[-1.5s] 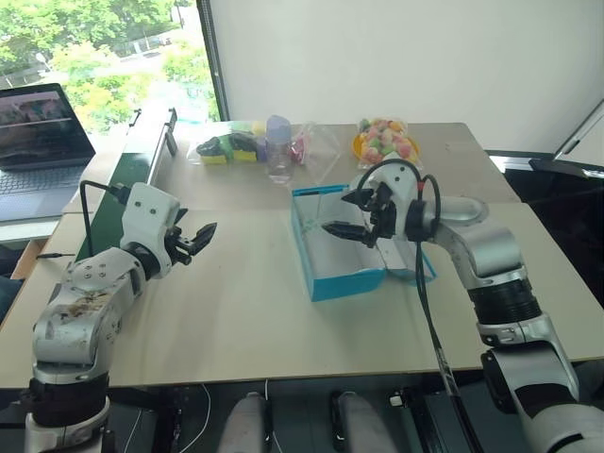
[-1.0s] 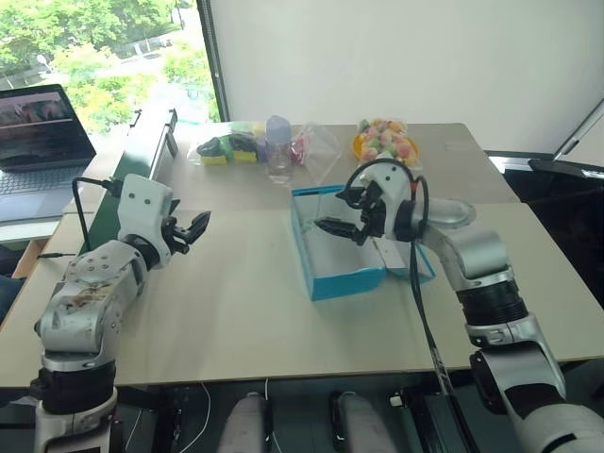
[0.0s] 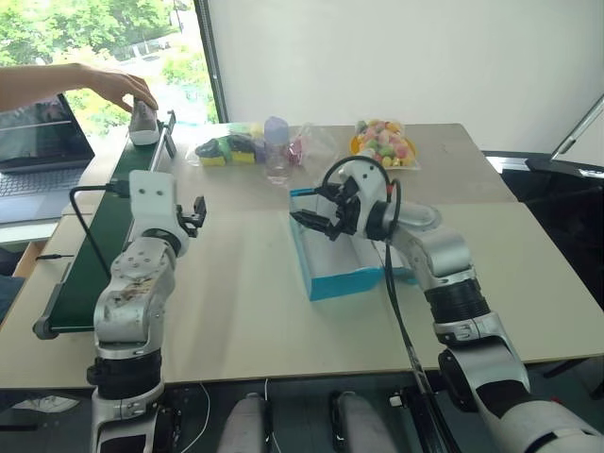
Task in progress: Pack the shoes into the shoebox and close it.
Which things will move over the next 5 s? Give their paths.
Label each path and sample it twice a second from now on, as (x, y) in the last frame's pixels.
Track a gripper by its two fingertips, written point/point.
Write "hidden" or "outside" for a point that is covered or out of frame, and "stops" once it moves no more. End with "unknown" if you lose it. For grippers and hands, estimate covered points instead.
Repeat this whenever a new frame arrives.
grey shoe with white sole: (143, 121) (134, 144) (124, 167) (114, 190) (106, 206) (104, 210) (243, 168) (319, 167) (327, 173) (336, 178) (346, 221)
left gripper: (201, 196)/(174, 196) (176, 201)/(145, 200) (151, 206)/(117, 204) (133, 212)/(96, 210) (118, 220)/(93, 218) (109, 218)/(93, 216) (245, 177)/(230, 176) (325, 176)/(310, 174) (295, 186)/(277, 183) (265, 196)/(245, 192) (287, 211)/(269, 204)
right gripper: (290, 213)/(313, 190) (282, 221)/(305, 197) (274, 229)/(296, 205) (267, 235)/(289, 210) (273, 238)/(295, 214) (277, 242)/(300, 217) (293, 188)/(302, 196) (325, 154)/(333, 166) (329, 141)/(337, 152) (334, 127)/(342, 139) (325, 187)/(333, 185)

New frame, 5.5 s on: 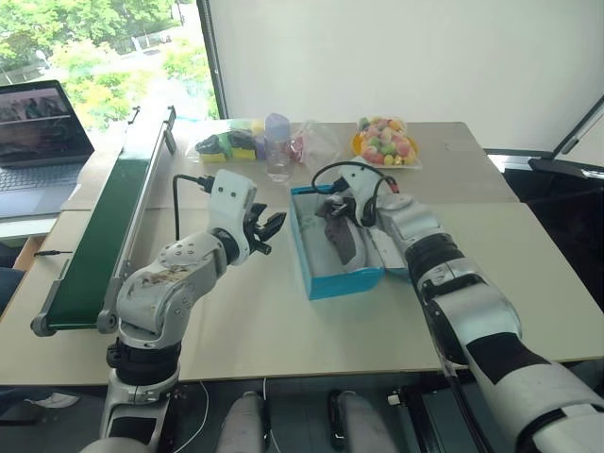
grey shoe with white sole: hidden hidden (122, 103) (133, 129) (140, 155) (128, 182) (118, 204) (110, 216) (101, 223) (91, 229) (126, 206)
left gripper: (286, 213)/(267, 205) (272, 208)/(251, 200) (231, 204)/(208, 199) (183, 212)/(153, 212) (145, 215)/(111, 221) (139, 214)/(107, 214) (134, 217)/(107, 217) (126, 217)/(107, 220) (123, 215)/(100, 224) (108, 223)/(92, 225) (139, 190)/(121, 191)
right gripper: (319, 210)/(327, 202) (297, 195)/(319, 178) (280, 186)/(306, 166) (275, 212)/(298, 189) (271, 232)/(291, 207) (267, 234)/(289, 207) (268, 232)/(290, 206) (270, 228)/(293, 203) (271, 226)/(295, 201) (272, 224)/(296, 200) (272, 212)/(297, 191)

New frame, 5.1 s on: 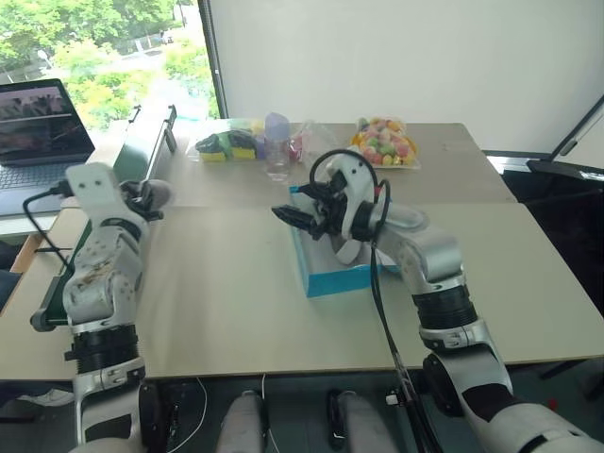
grey shoe with white sole: (135, 200) (161, 194) (174, 185) (204, 171) (249, 141) (294, 111) (302, 122) (298, 124) (300, 143) (313, 150) (333, 156)
left gripper: (148, 181)/(128, 183) (160, 155)/(138, 159) (168, 133)/(146, 137) (198, 106)/(176, 109) (245, 59)/(221, 65) (292, 11)/(266, 20) (295, 31)/(271, 40) (287, 39)/(263, 48) (302, 98)/(260, 101) (292, 143)/(251, 133) (276, 195)/(242, 170)
right gripper: (272, 209)/(297, 189) (276, 184)/(301, 177) (281, 161)/(302, 169) (296, 127)/(307, 159) (305, 122)/(311, 157) (313, 117)/(316, 156) (328, 117)/(326, 158) (329, 121)/(329, 153) (326, 133)/(333, 156) (335, 136)/(343, 150) (350, 135)/(358, 140)

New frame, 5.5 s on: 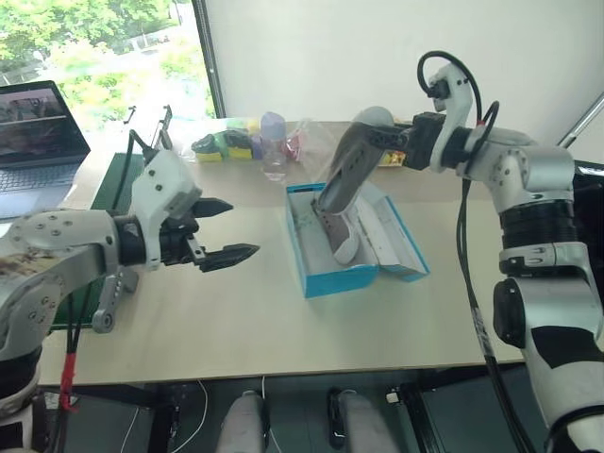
grey shoe with white sole: (340, 231) (340, 231) (340, 231) (340, 231) (344, 233) (345, 233) (340, 233) (334, 231) (327, 229) hidden hidden
grey shoe with white sole: (354, 161) (344, 186) (331, 214) (320, 237) (321, 241) (321, 241) (317, 241) (311, 240) (306, 239) hidden hidden
blue shoebox with hinged lid: (354, 240) (353, 240) (352, 240) (352, 240) (357, 241) (358, 240) (354, 239) (352, 236) (348, 233) (340, 237) (333, 242)
left gripper: (260, 247)/(233, 207) (272, 255)/(245, 215) (284, 269)/(257, 229) (294, 278)/(266, 239) (289, 268)/(262, 230) (300, 252)/(279, 214) (309, 248)/(293, 207) (304, 248)/(290, 205) (301, 245)/(286, 202) (301, 242)/(283, 200) (300, 238)/(281, 198)
right gripper: (365, 135)/(374, 129) (347, 162)/(357, 153) (326, 192)/(337, 180) (311, 209)/(325, 193) (326, 171)/(347, 152) (389, 238)/(411, 235) (412, 284)/(431, 292) (397, 270)/(405, 274) (387, 245)/(395, 250) (360, 229)/(370, 237) (333, 213)/(346, 224)

